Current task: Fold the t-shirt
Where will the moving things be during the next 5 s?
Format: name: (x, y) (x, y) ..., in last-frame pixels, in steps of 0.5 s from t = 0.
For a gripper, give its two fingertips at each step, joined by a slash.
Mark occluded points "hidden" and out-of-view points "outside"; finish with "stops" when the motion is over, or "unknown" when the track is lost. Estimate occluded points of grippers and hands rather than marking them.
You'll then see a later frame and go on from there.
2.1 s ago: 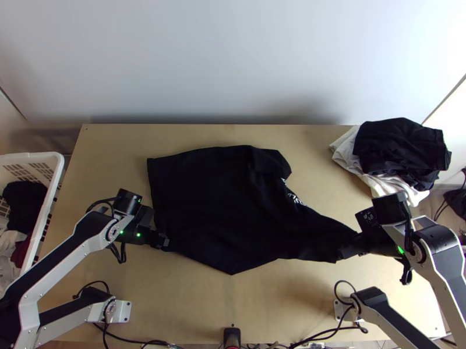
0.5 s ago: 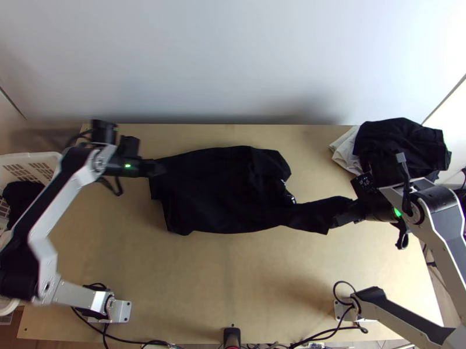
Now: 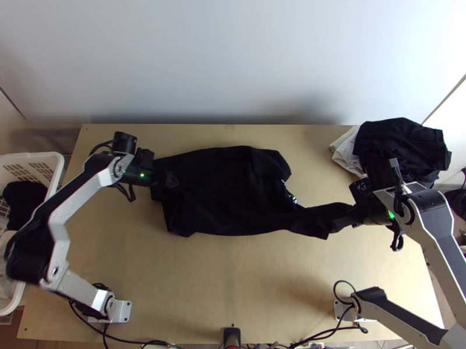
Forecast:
black printed t-shirt: (232, 194) (232, 195) (232, 195) (232, 195) (232, 195) (232, 194) (230, 190) (220, 171) (218, 143) (201, 141) (218, 152)
robot's left gripper: (162, 183)/(179, 184) (151, 214)/(167, 220) (155, 218)/(171, 225) (159, 217)/(175, 224) (166, 218)/(175, 222) (170, 215)/(170, 215) (157, 190)/(157, 190) (125, 148)/(125, 148) (66, 97)/(66, 97) (4, 74)/(4, 74) outside
robot's right gripper: (347, 215)/(348, 215) (348, 217)/(348, 217) (350, 218)/(351, 218) (352, 220)/(353, 220) (353, 220)/(353, 220) (353, 220)/(353, 219) (355, 214)/(356, 214) (377, 181)/(378, 181) (414, 124)/(415, 124) (448, 98)/(449, 98) outside

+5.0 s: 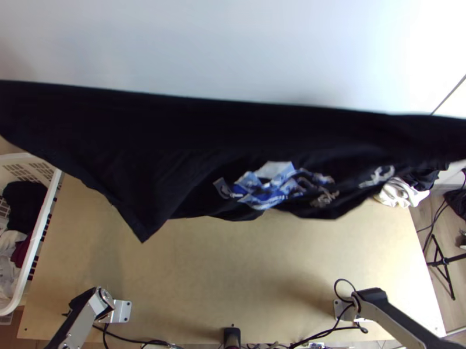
black printed t-shirt: (218, 152) (214, 195) (223, 208) (242, 188) (249, 177) (247, 177) (244, 177) (242, 177) (241, 179) (241, 182) (242, 189)
robot's left gripper: outside outside outside (33, 115)/(33, 115) (107, 114)/(107, 114) (122, 101)/(122, 101) (139, 98)/(139, 98) (149, 96)/(149, 96) (155, 106)/(155, 106) (153, 108)/(153, 108) (154, 127)/(154, 127)
robot's right gripper: outside outside outside (447, 127)/(448, 126) (379, 111)/(380, 111) (342, 102)/(343, 101) (330, 104)/(330, 103) (323, 107)/(323, 107) (318, 116)/(318, 116) (322, 123)/(322, 123) (321, 144)/(322, 144)

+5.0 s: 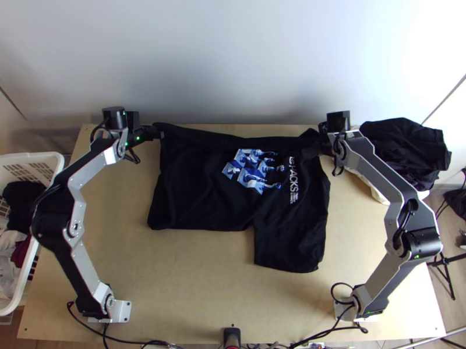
robot's left gripper: (154, 127)/(154, 127) (153, 143)/(153, 143) (152, 156)/(152, 156) (142, 162)/(160, 163) (148, 201)/(166, 205) (160, 218)/(176, 224) (169, 221)/(172, 222) (161, 214)/(161, 214) (150, 218)/(150, 218) (138, 212)/(153, 212) (137, 220)/(154, 221)
robot's right gripper: (321, 144)/(322, 144) (327, 151)/(327, 151) (325, 160)/(330, 158) (321, 159)/(347, 153) (320, 183)/(347, 175) (320, 215)/(346, 204) (320, 223)/(346, 213) (320, 226)/(345, 215) (315, 231)/(340, 218) (315, 235)/(339, 222) (315, 236)/(340, 223)

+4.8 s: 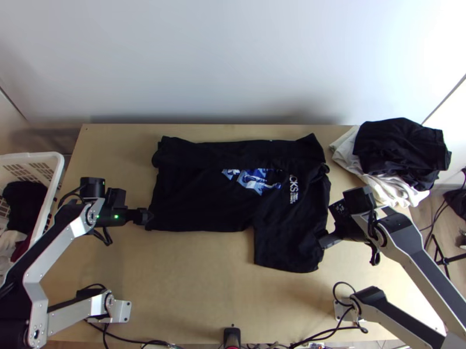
black printed t-shirt: (242, 195) (242, 195) (242, 195) (242, 195) (242, 195) (243, 192) (243, 190) (244, 190) (245, 200) (243, 196) (241, 185)
robot's left gripper: (136, 217)/(153, 217) (141, 224)/(154, 225) (152, 226)/(152, 226) (151, 223)/(151, 223) (151, 221)/(151, 221) (150, 218)/(150, 218) (146, 213)/(146, 213) (143, 220)/(143, 220) (140, 232)/(140, 232) (140, 215)/(140, 215) (139, 185)/(139, 185)
robot's right gripper: (315, 236)/(339, 223) (317, 237)/(341, 224) (314, 251)/(336, 235) (310, 275)/(326, 254) (304, 278)/(317, 259) (307, 264)/(308, 262) (313, 239)/(313, 239) (326, 232)/(326, 232) (338, 237)/(339, 237) (334, 216)/(335, 216) (329, 178)/(330, 178)

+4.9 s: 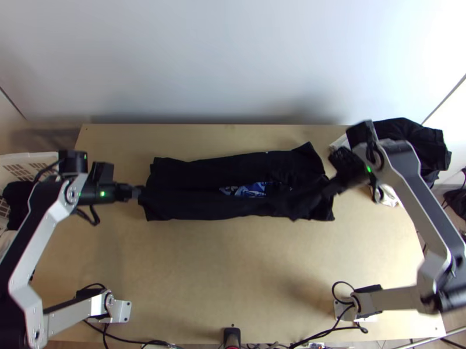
black printed t-shirt: (242, 186) (239, 180) (239, 176) (240, 176) (240, 177) (240, 177) (240, 177) (241, 177) (240, 175) (238, 169) (251, 167)
robot's left gripper: (139, 192)/(139, 192) (142, 164)/(142, 164) (147, 152)/(147, 152) (150, 154)/(150, 154) (140, 155)/(156, 153) (136, 175)/(155, 173) (143, 175)/(161, 173) (155, 176)/(168, 175) (163, 166)/(164, 166) (176, 149)/(176, 149) (204, 137)/(204, 137)
robot's right gripper: (331, 186)/(331, 186) (322, 152)/(322, 152) (318, 145)/(318, 145) (313, 143)/(314, 143) (303, 142)/(324, 134) (286, 156)/(308, 144) (271, 177)/(291, 164) (267, 182)/(286, 169) (266, 187)/(285, 174) (266, 192)/(285, 181) (287, 175)/(309, 164)

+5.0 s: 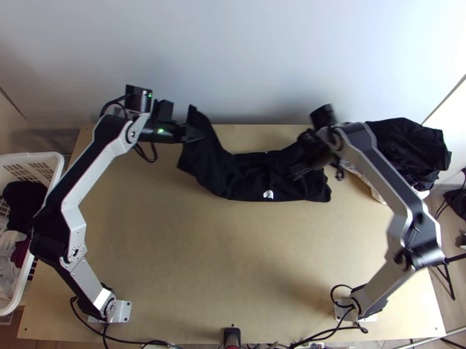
black printed t-shirt: (251, 167) (274, 166) (280, 168) (283, 171) (284, 172) (284, 172) (285, 173) (285, 173) (285, 173) (284, 172) (284, 167)
robot's left gripper: (204, 137)/(204, 137) (252, 136)/(253, 136) (288, 151)/(288, 151) (303, 160)/(305, 162) (276, 141)/(294, 149) (233, 182)/(250, 192) (224, 185)/(241, 194) (224, 173)/(241, 181) (212, 173)/(229, 180) (199, 175)/(217, 181) (192, 175)/(210, 181)
robot's right gripper: (287, 175)/(309, 164) (310, 180)/(335, 170) (322, 185)/(348, 177) (330, 195)/(357, 188) (325, 201)/(352, 191) (278, 182)/(299, 169) (294, 185)/(314, 176) (296, 187)/(316, 175) (276, 207)/(289, 185) (277, 203)/(290, 182) (286, 183)/(287, 182)

